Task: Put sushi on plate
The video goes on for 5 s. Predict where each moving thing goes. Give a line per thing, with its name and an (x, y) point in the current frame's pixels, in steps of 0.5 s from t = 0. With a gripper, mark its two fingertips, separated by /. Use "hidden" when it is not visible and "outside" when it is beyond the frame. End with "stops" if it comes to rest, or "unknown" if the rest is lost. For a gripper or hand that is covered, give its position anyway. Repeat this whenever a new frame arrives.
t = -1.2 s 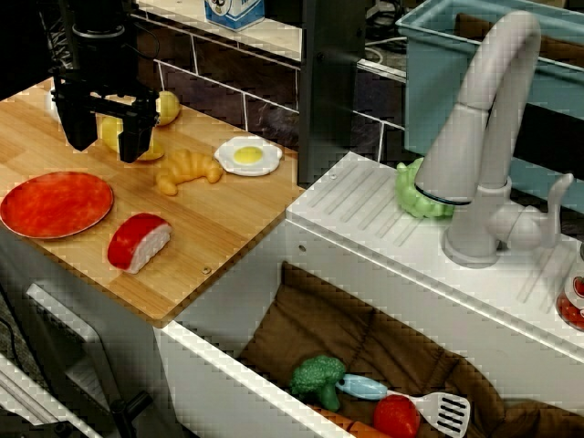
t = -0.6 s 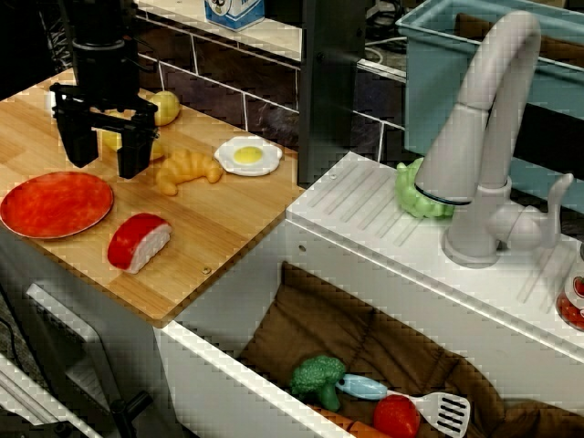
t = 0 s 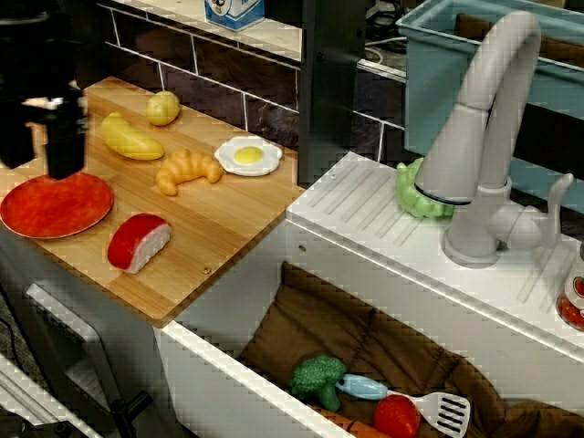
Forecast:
red and white sushi: (139, 243) (139, 243) (139, 243) (139, 243) (138, 239) (121, 196) (104, 153) (84, 106) (41, 117) (7, 185) (6, 206)
black robot gripper: (16, 164)/(65, 175) (40, 233)/(90, 243) (78, 233)/(127, 242) (101, 231)/(150, 240) (104, 231)/(151, 236) (88, 195)/(134, 200) (73, 159)/(117, 163) (53, 120)/(96, 123) (16, 128)/(48, 132) (0, 192)/(7, 198) (0, 214)/(0, 221)

